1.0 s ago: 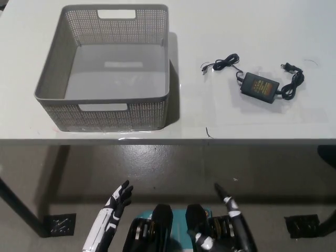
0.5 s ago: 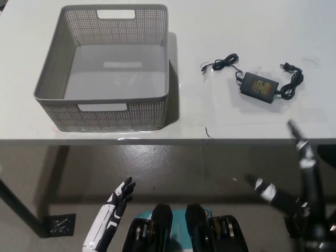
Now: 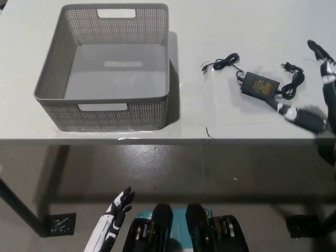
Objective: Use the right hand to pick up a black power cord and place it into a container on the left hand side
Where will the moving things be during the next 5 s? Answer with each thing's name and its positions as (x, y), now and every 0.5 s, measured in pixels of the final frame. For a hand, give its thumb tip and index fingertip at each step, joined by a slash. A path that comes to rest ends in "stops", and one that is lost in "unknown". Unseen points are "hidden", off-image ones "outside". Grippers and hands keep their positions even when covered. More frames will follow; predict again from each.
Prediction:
black power cord with adapter: (259, 83) (259, 83) (259, 83) (259, 83) (259, 83) (261, 82) (274, 69) (277, 59) hidden hidden hidden
left robot hand: (130, 207)/(130, 187) (131, 209)/(130, 189) (132, 207)/(132, 187) (130, 207)/(133, 179) (133, 201)/(136, 171) (137, 192)/(139, 162) (138, 188)/(140, 159) (139, 187)/(140, 158) stops
right robot hand: (266, 99)/(309, 41) (251, 72)/(273, 23) (256, 79)/(272, 35) (258, 88)/(272, 50) (255, 98)/(271, 65) (259, 99)/(266, 74) (271, 86)/(279, 56) (272, 74)/(281, 47) outside outside outside

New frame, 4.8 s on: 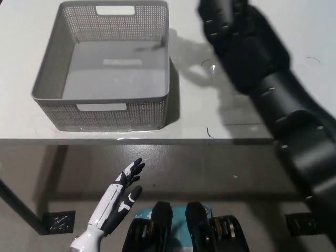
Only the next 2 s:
black power cord with adapter: hidden (101, 5) (106, 68) (108, 93) (108, 93)
right robot hand: outside (84, 4)/(93, 0) (84, 31)/(103, 0) (108, 17)/(136, 0) (156, 18)/(192, 0)

